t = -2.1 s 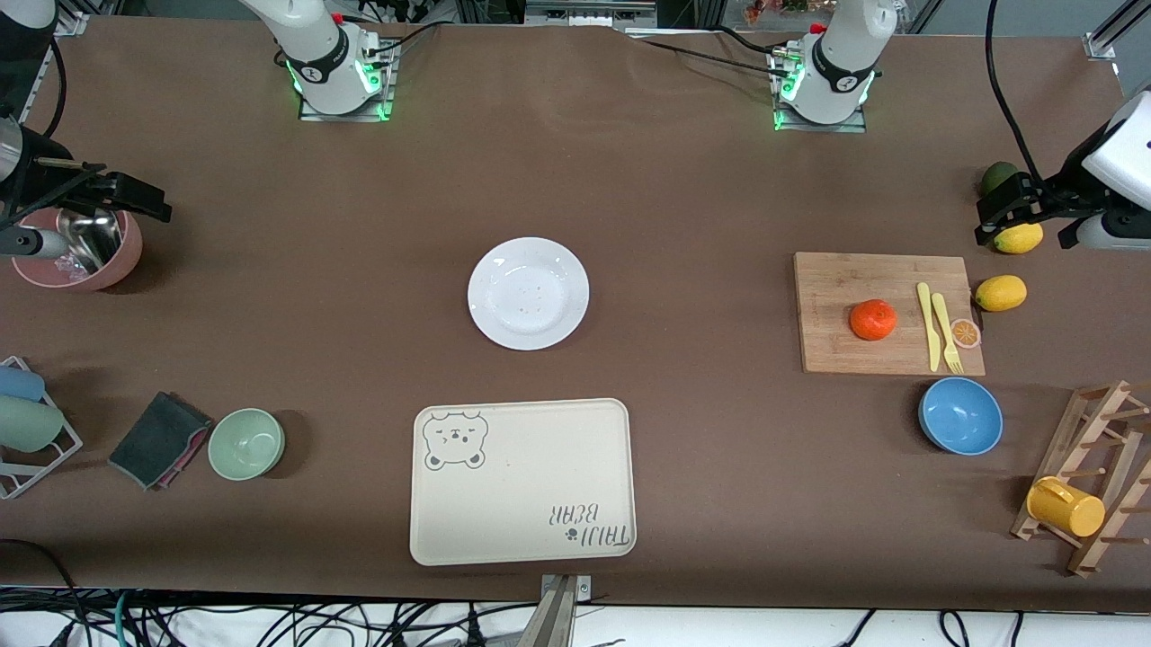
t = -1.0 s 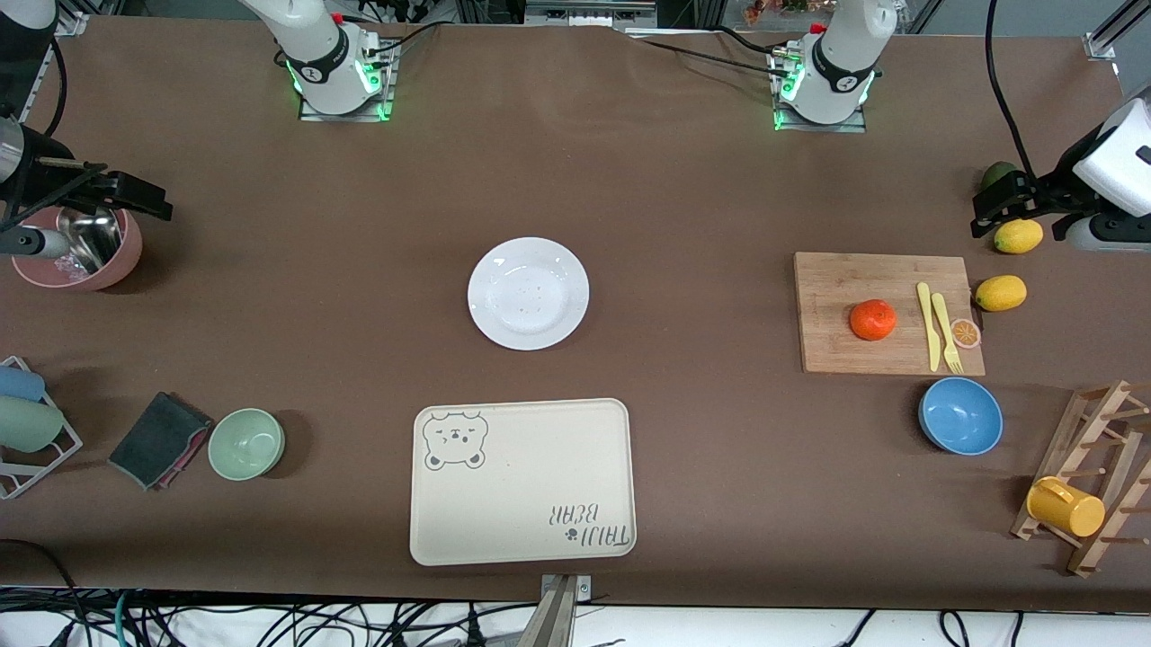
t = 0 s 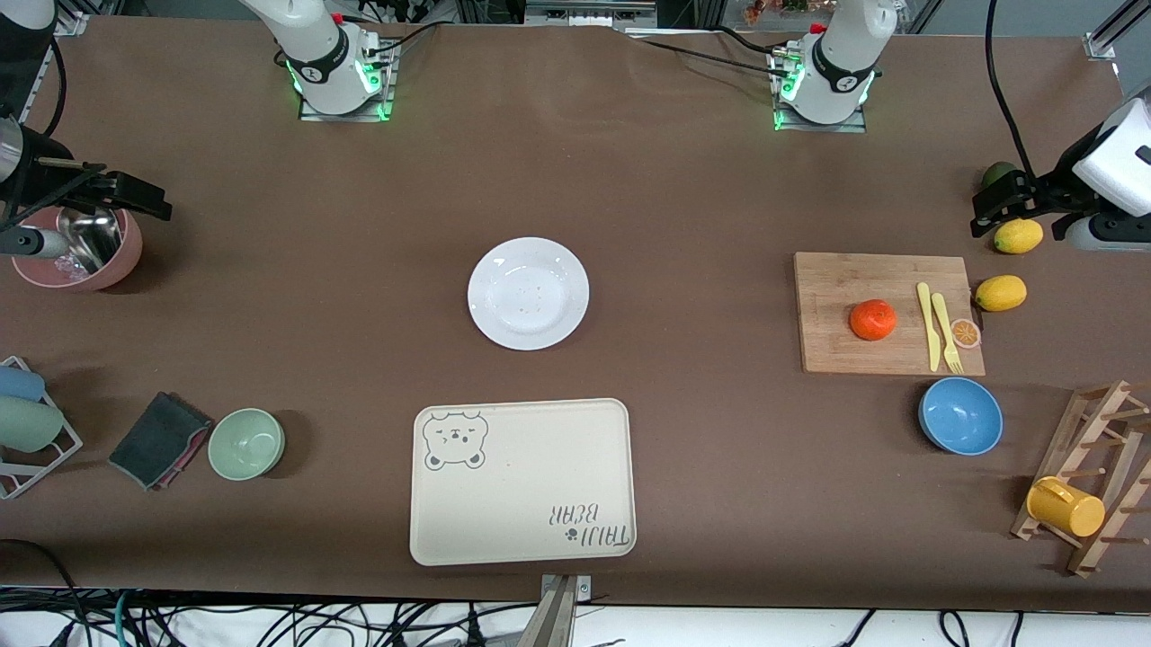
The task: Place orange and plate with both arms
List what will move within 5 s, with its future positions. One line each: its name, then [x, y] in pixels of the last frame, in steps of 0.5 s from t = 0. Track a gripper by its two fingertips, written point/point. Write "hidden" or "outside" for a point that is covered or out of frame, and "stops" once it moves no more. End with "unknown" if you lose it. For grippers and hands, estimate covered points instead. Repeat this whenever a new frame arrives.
robot's left gripper: [976, 229]/[1052, 232] [977, 229]/[1052, 232] [977, 229]/[1053, 232] [978, 229]/[1054, 232] [984, 231]/[1059, 233] [947, 266]/[1014, 267] [904, 328]/[962, 329] [869, 338]/[920, 341] [855, 329]/[903, 332] stops

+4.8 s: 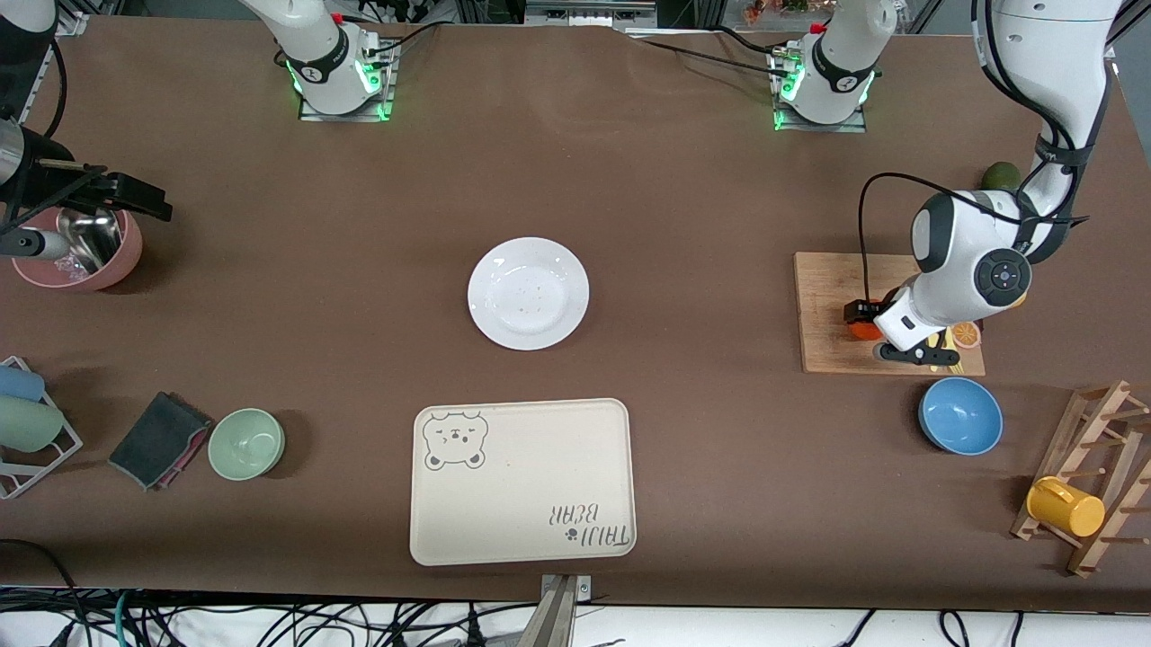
orange: [869, 320] [852, 330] [737, 318] [635, 325] [558, 307] [535, 293] [533, 312] [523, 316] [512, 312] [518, 314] [532, 332]
robot's left gripper: [852, 319]/[891, 323] [840, 327]/[883, 334] [721, 320]/[764, 316] [615, 331]/[654, 316] [536, 321]/[570, 304] [514, 292]/[547, 276] [520, 305]/[561, 284] [564, 299]/[609, 275] [655, 296]/[708, 279] [723, 287]/[783, 280] [837, 294]/[903, 297]
robot's right gripper: [99, 209]/[166, 214] [99, 209]/[166, 214] [99, 209]/[167, 214] [112, 217]/[178, 218] [209, 266]/[259, 262] [320, 271]/[348, 262] [379, 271]/[395, 257] [441, 286]/[460, 274] [460, 311]/[478, 302] [479, 312]/[483, 309] [483, 319]/[484, 318]

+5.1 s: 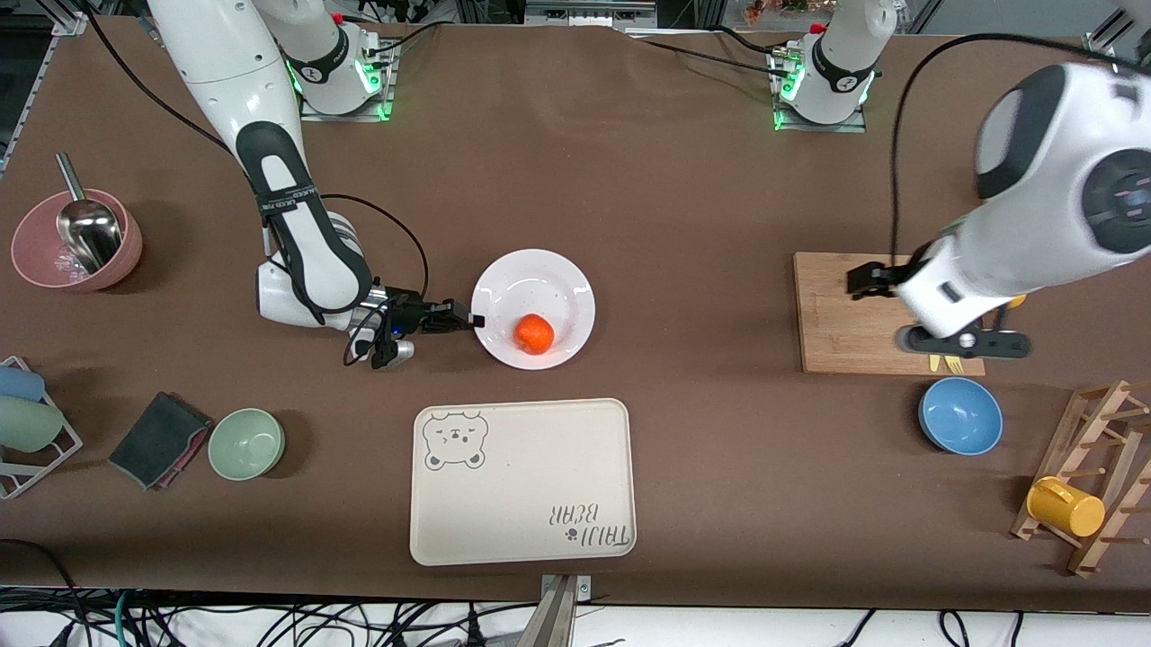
orange: [534, 334] [551, 338] [535, 387] [518, 456] [514, 475] stops
white plate: [532, 309] [530, 335] [515, 380] [493, 439] [496, 462] stops
robot's left gripper: [852, 292]/[919, 296] [970, 268]/[1045, 270] [967, 244]/[1039, 244] [967, 244]/[1039, 244] [966, 244]/[1038, 244] [966, 244]/[1037, 244] [965, 244]/[1037, 244] [965, 243]/[1036, 243] [964, 243]/[1036, 243] [964, 243]/[1036, 243] [974, 244]/[1045, 243]
robot's right gripper: [482, 322]/[483, 321] [479, 344]/[480, 343] [460, 379]/[461, 379] [438, 439]/[438, 439] [441, 460]/[443, 460] [403, 475]/[419, 473] [334, 448]/[371, 428] [268, 352]/[318, 334] [254, 301]/[312, 292] [170, 227]/[232, 225] [137, 215]/[205, 212]

